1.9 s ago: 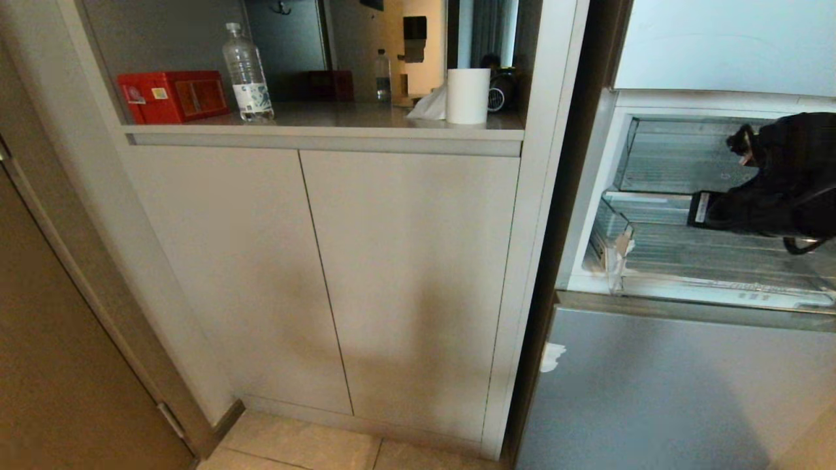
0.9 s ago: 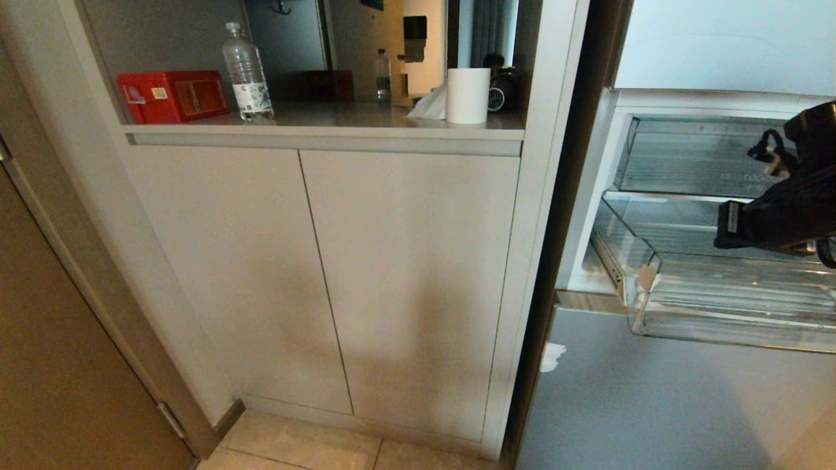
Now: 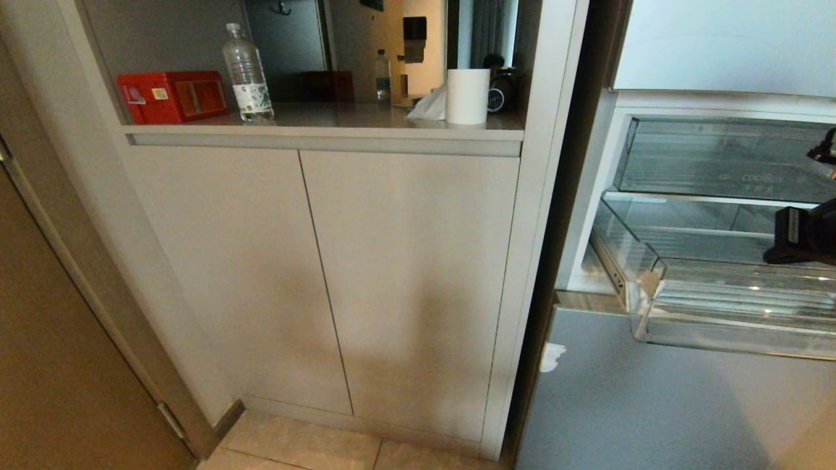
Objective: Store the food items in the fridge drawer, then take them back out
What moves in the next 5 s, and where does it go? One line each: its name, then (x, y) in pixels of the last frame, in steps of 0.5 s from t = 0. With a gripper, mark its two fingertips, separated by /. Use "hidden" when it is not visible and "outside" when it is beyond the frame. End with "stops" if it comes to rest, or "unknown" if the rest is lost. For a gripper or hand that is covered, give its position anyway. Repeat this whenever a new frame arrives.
clear plastic fridge drawer: (793, 270) (797, 273) (801, 275) (806, 279) (809, 281) (809, 281) (809, 281) (809, 281) (748, 272) (657, 258) (540, 246)

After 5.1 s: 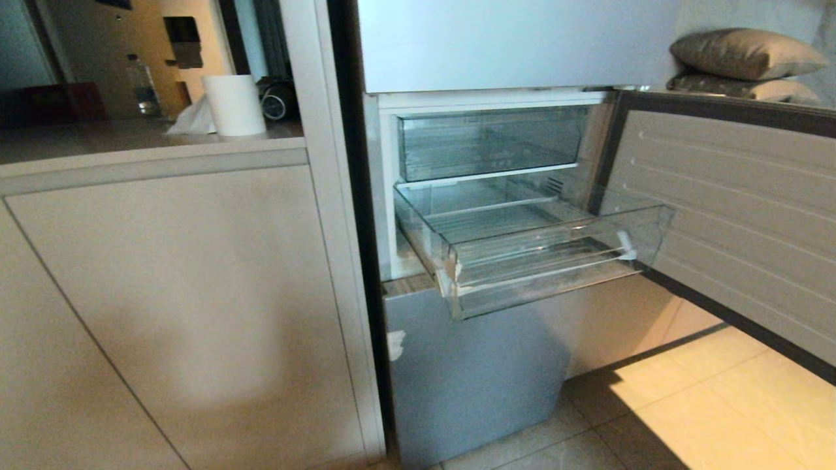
clear plastic fridge drawer: (522, 244) (408, 245) (344, 251) (339, 268) (334, 286) (333, 289) (333, 289) (333, 289) (335, 300) (343, 330) (347, 343)

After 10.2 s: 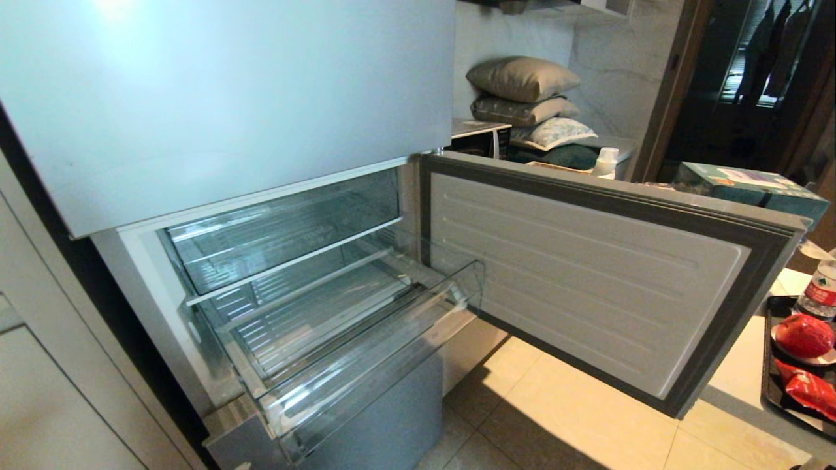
clear plastic fridge drawer: (347, 343) (347, 343) (347, 343) (347, 343) (347, 343) (347, 343) (347, 343) (347, 343) (347, 343) (378, 338) (443, 326)

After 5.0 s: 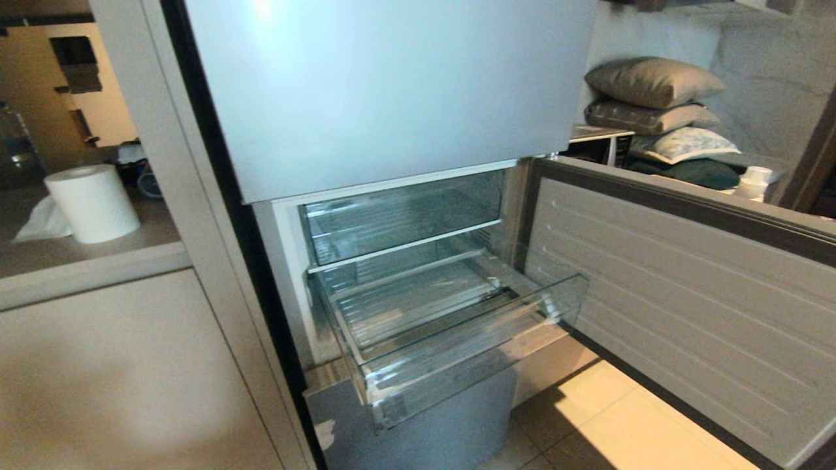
clear plastic fridge drawer: (443, 326) (531, 334) (614, 343) stops
red bell pepper: hidden hidden hidden (801, 436) (698, 329) (627, 308) (610, 319) (609, 325) (608, 332) stops
black robot gripper: outside outside outside outside (664, 333)/(681, 316) (600, 310)/(617, 298) (587, 321)/(601, 309) (586, 323)/(605, 311) (586, 326)/(609, 313) (587, 325)/(616, 313) (596, 313)/(630, 304)

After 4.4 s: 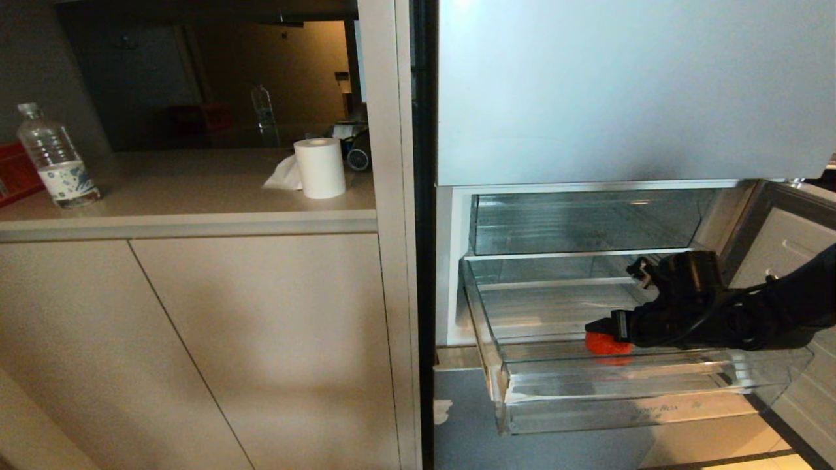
clear plastic fridge drawer: (614, 343) (614, 343) (614, 343) (614, 343) (614, 343) (614, 343) (614, 343) (614, 343) (614, 343) (588, 340) (512, 329)
red bell pepper: (607, 337) (607, 337) (607, 337) (607, 337) (607, 337) (607, 337) (607, 337) (607, 337) (607, 337) (584, 332) (515, 316)
black robot gripper: (585, 328)/(613, 315) (594, 315)/(627, 306) (610, 307)/(650, 301) (665, 330)/(721, 323) (721, 352)/(793, 345) outside outside outside outside outside outside

